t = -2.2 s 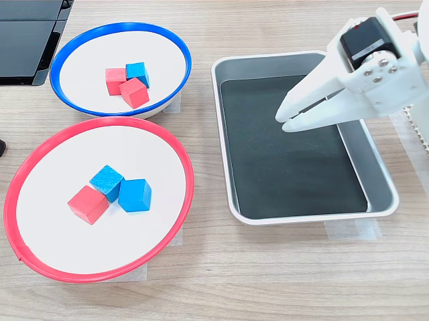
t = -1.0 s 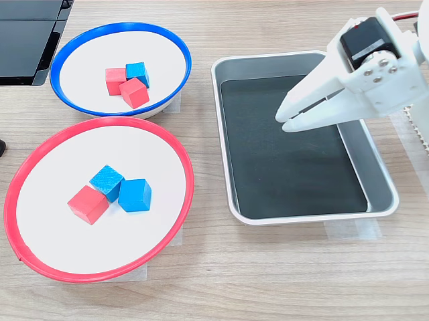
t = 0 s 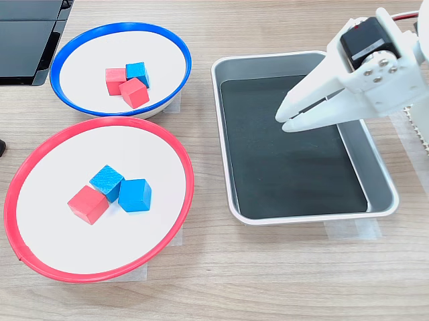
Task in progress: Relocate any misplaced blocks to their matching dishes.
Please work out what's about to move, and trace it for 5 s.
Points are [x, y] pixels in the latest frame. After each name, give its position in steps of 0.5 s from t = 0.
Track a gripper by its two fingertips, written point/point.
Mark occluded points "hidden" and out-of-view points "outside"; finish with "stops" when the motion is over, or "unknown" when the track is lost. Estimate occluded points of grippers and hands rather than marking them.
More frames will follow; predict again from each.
red block: [134, 93] [134, 93] [134, 93] [134, 93] [134, 93] [134, 93] [135, 93] [136, 93] [123, 89] [101, 122] [98, 213]
gripper: [287, 120]/[287, 119] [287, 120]/[287, 119] [275, 89]/[275, 89] [184, 96]/[184, 95] [163, 86]/[155, 75] [143, 98]/[133, 84] [147, 107]/[136, 93] [146, 113]/[140, 106] [136, 101]/[136, 100] [115, 155]/[114, 154] [117, 223]/[116, 222]

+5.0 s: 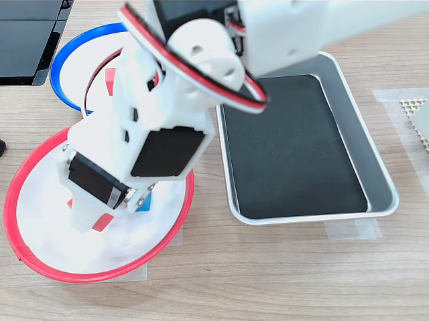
red block: [98, 213] [91, 228] [96, 236] stops
blue block: [135, 195] [135, 195] [135, 195] [135, 195] [135, 195] [135, 195] [135, 195] [134, 194] [131, 179] [129, 123] [128, 71]
gripper: [117, 223]/[116, 222] [109, 235]/[104, 231] [120, 231]/[105, 218] [130, 197]/[109, 183] [128, 175]/[106, 163] [136, 180]/[113, 171] [153, 195]/[131, 188] [153, 201]/[142, 198] [143, 198]/[142, 197] [142, 132]/[141, 132] [139, 91]/[138, 90]

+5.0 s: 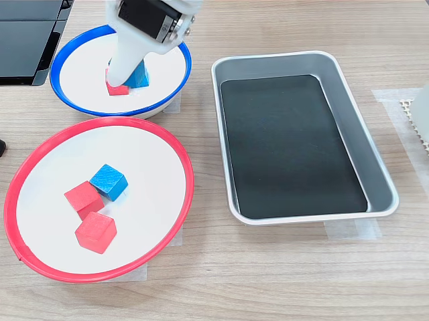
blue block: [127, 70] [143, 85] [145, 89] [138, 94] [135, 94] [133, 94] [134, 94] [137, 94] [146, 92] stops
gripper: [138, 91]/[137, 90] [153, 104]/[153, 103] [154, 108]/[153, 107] [154, 107]/[142, 101] [123, 82]/[101, 72] [113, 57]/[92, 47] [117, 76]/[98, 69] [124, 81]/[105, 75] [128, 88]/[111, 82] [124, 96]/[109, 91] [125, 98]/[111, 93]

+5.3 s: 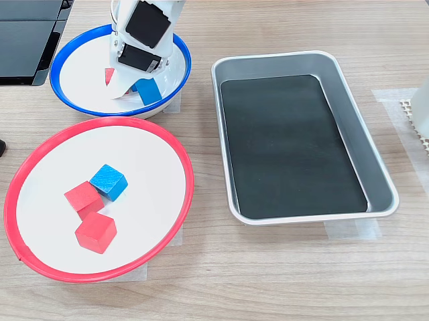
red block: [117, 81] [101, 72] [86, 63] [99, 109] [120, 168] [130, 195] [129, 213] [127, 222] stops
gripper: [129, 100]/[115, 95] [132, 100]/[126, 98] [112, 92]/[111, 92] [112, 118]/[111, 118] [142, 188]/[141, 188] [155, 210]/[154, 210] [150, 224]/[148, 224] [150, 227]/[129, 222] [132, 176]/[109, 170] [149, 151]/[135, 138] [148, 149]/[145, 132]

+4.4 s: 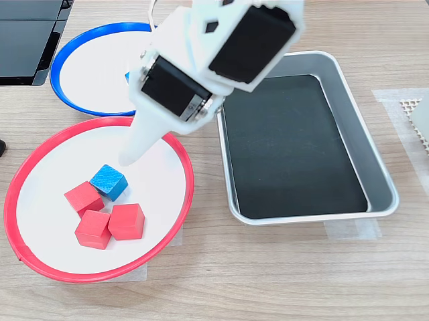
blue block: [109, 183] [109, 183] [109, 183] [109, 183] [109, 185] [109, 185] [109, 185] [109, 185] [114, 187] [117, 182] [104, 145]
gripper: [150, 159]/[133, 147] [151, 152]/[145, 135] [147, 164]/[149, 143] [154, 174]/[161, 154] [145, 182]/[155, 162] [136, 191]/[146, 171] [131, 189]/[141, 168] [128, 198]/[138, 177] [123, 208]/[130, 193] [122, 201]/[123, 199] [110, 181]/[110, 180]

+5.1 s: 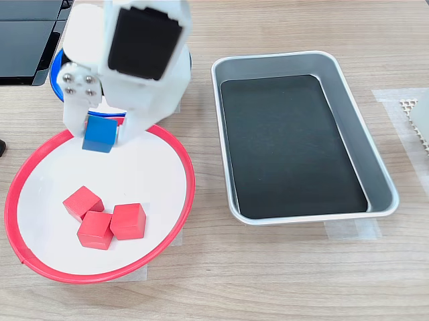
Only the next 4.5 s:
blue block: [100, 134] [109, 52] [123, 57] [106, 69] [110, 82] [111, 91] stops
gripper: [108, 163]/[108, 163] [111, 81]/[111, 81] [124, 80]/[124, 79] [110, 93]/[110, 92] [115, 104]/[114, 98] [118, 103]/[115, 92] [131, 50]/[129, 45] [218, 47]/[218, 47] [262, 78]/[262, 78] [286, 98]/[286, 98]

